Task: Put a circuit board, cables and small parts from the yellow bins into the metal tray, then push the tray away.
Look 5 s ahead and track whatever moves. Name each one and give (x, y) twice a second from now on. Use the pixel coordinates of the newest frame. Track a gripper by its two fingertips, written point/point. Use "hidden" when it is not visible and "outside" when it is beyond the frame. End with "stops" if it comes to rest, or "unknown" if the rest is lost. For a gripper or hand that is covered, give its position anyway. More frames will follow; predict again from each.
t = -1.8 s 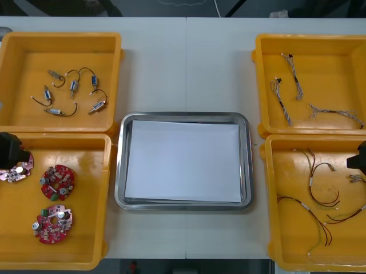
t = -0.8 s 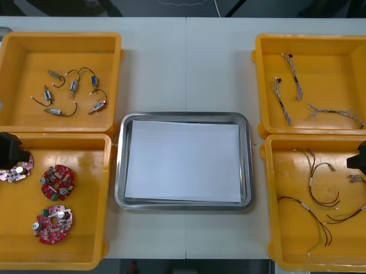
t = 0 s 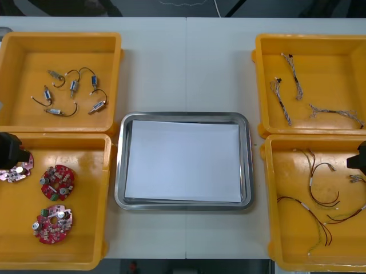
left gripper: (30, 152)/(29, 160) (30, 152)/(29, 160) (30, 152)/(29, 160) (30, 152)/(29, 160) (30, 154)/(29, 162) (31, 159)/(30, 166) (36, 164)/(33, 171) (13, 158)/(24, 175) (11, 159)/(26, 182) (13, 162)/(26, 181) (14, 164)/(23, 178)
right gripper: (347, 159)/(347, 167) (347, 159)/(347, 167) (347, 159)/(347, 167) (347, 159)/(347, 167) (347, 159)/(347, 167) (347, 158)/(347, 166) outside outside (364, 187)/(365, 205) (359, 192)/(365, 210) (351, 198)/(365, 216)

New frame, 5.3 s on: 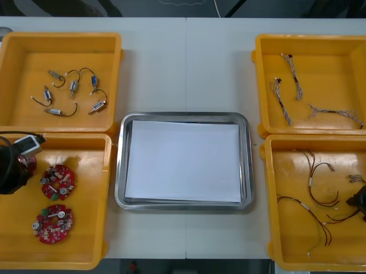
round red circuit board: (19, 166) (13, 160) (20, 155) (49, 154) (108, 154) (134, 162) (138, 168) (143, 174) (146, 178) stops
red, black and yellow cable: (356, 203) (361, 203) (365, 198) (365, 187) (363, 164) (350, 158) (349, 158) (349, 159) (342, 156) (310, 148) (254, 148)
left gripper: (15, 166)/(22, 176) (11, 162)/(18, 172) (19, 157)/(26, 168) (47, 156)/(54, 167) (106, 157)/(112, 168) (131, 164)/(138, 175) (136, 170)/(142, 181) (140, 175)/(147, 187) (141, 168)/(151, 183) (123, 134)/(136, 155) (87, 96)/(94, 117)
right gripper: (347, 201)/(365, 219) outside outside outside outside (360, 153)/(364, 162) (360, 153)/(363, 162) (359, 153)/(362, 162) (351, 151)/(355, 159) (314, 143)/(317, 151) (251, 139)/(253, 147)

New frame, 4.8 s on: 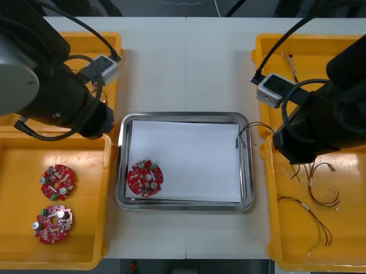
red, black and yellow cable: (276, 145) (222, 151) (208, 171) (207, 175) (206, 179) stops
small blue solenoid with wire: hidden (46, 96) (46, 96) (46, 96) (46, 96) (42, 93) (36, 90) (31, 87) hidden hidden hidden
left gripper: (100, 107)/(111, 128) (67, 80)/(69, 101) (49, 69)/(49, 88) (47, 79)/(50, 91) (46, 89)/(52, 94) (41, 88)/(48, 92) (36, 86)/(42, 89) (31, 83)/(37, 85) (69, 98)/(75, 100) (108, 113)/(114, 115) (140, 126)/(146, 129)
right gripper: (274, 138)/(277, 147) (217, 140)/(217, 148) (205, 162)/(205, 168) (203, 166)/(203, 172) (201, 170)/(201, 176) (210, 159)/(211, 168) (223, 145)/(224, 158) (235, 131)/(238, 148) (266, 119)/(276, 134) (297, 107)/(315, 119) (324, 96)/(347, 106)

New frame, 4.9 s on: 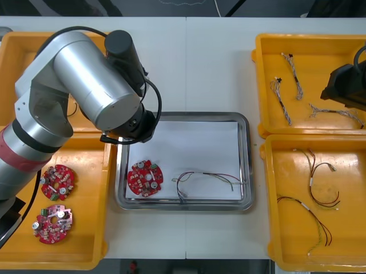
gray twisted cable bundle: (337, 114) (337, 114) (337, 114) (337, 114) (337, 114) (337, 114) (336, 114) (340, 102) (348, 81) (344, 67) (292, 81)
left gripper: (139, 124)/(145, 127) (143, 132)/(150, 134) (143, 132)/(152, 137) (141, 131)/(154, 138) (107, 114)/(125, 116) (73, 97)/(95, 93) (51, 82)/(73, 73) (46, 77)/(65, 67) (47, 79)/(64, 68) stops
right gripper: (322, 98)/(345, 107) (333, 89)/(354, 104) (335, 85)/(351, 103) (334, 83)/(344, 102) (327, 91)/(336, 110) (320, 100)/(328, 118) (320, 106)/(324, 116) (327, 95)/(330, 100) (336, 75)/(340, 80) (334, 63)/(339, 67) (288, 81)/(292, 87)

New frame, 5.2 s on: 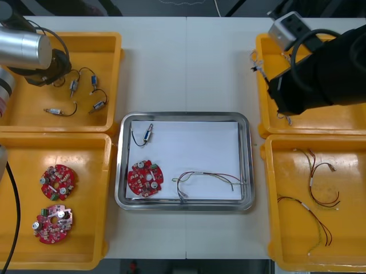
small brass-colored solenoid with wire: (57, 77) (54, 78) (55, 73) (62, 78) (69, 85) (82, 97) (103, 107) (144, 129) (155, 139) (154, 144) (154, 144)
gray twisted cable bundle: (271, 87) (232, 131) (204, 142) stops
left gripper: (50, 81)/(63, 71) (53, 77)/(59, 75) (55, 70)/(61, 70) (62, 75)/(68, 76) (69, 82)/(76, 83) (82, 94)/(89, 96) (103, 104)/(110, 106) (144, 126)/(151, 129) (154, 136)/(160, 139) (153, 141)/(159, 144) (150, 140)/(162, 145)
right gripper: (269, 88)/(273, 95) (236, 129)/(236, 136) (208, 142)/(208, 148) (207, 142)/(207, 150) (211, 139)/(211, 151) (237, 124)/(239, 141) (270, 99)/(277, 115) (327, 109)/(339, 127) (351, 136)/(353, 145) (348, 163)/(349, 172) (350, 172)/(351, 181)

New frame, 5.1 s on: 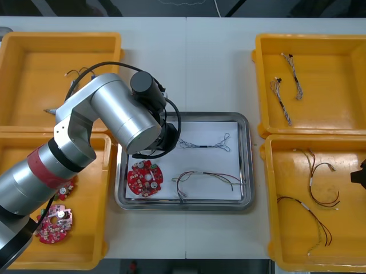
round red circuit board: (145, 179) (145, 179) (145, 179) (145, 179) (145, 179) (145, 179) (145, 179) (145, 179) (145, 178) (145, 173) (144, 162)
red, black and yellow cable: (206, 180) (206, 180) (206, 180) (206, 180) (206, 180) (206, 180) (206, 180) (206, 180) (206, 180) (205, 175) (204, 164)
small blue solenoid with wire: hidden hidden hidden (145, 135) (145, 135) (145, 135) (145, 135) (145, 135) (145, 135) (145, 131) (143, 121)
small brass-colored solenoid with wire: (154, 144) (154, 144) (154, 144) (154, 144) (154, 144) (154, 144) (154, 144) (154, 144) (154, 144) (154, 140) (153, 129)
gray twisted cable bundle: (202, 143) (202, 143) (202, 143) (202, 143) (202, 143) (202, 143) (202, 143) (202, 143) (202, 143) (202, 139) (200, 128)
paper-lined metal tray: (184, 161) (184, 161) (184, 161) (184, 161) (184, 161) (184, 161) (184, 161) (184, 161) (184, 161) (184, 156) (183, 145)
left gripper: (150, 139)/(162, 146) (115, 134)/(123, 140) (80, 128)/(83, 135) (45, 137)/(45, 144) (24, 156)/(23, 164) (24, 159)/(23, 168) stops
right gripper: (351, 174)/(352, 182) (330, 166)/(331, 174) (309, 158)/(311, 166) (271, 156)/(273, 165) (224, 169)/(224, 178) (200, 189)/(200, 196) (180, 205)/(180, 212) (179, 210)/(179, 216) (179, 209)/(179, 216) (179, 204)/(179, 211) (177, 191)/(177, 198)

